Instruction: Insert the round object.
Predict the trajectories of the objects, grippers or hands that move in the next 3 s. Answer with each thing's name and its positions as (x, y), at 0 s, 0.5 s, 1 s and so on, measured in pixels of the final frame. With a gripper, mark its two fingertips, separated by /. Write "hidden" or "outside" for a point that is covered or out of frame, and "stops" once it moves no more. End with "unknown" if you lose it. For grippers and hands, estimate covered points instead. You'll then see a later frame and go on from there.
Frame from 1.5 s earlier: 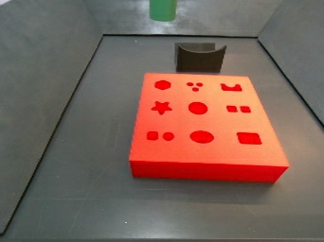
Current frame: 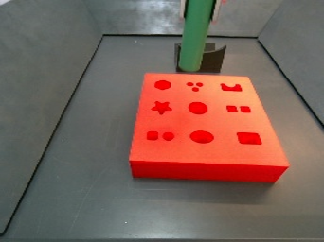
green cylinder peg: (196, 27) (204, 51) (211, 75) (207, 82) (202, 83) (203, 87) (200, 102)
gripper: (211, 19)/(183, 17) (218, 55)/(193, 52) (223, 71)/(200, 68) (220, 77)/(198, 73) (212, 79)/(189, 75) (216, 83)/(194, 79) (210, 103)/(190, 98)

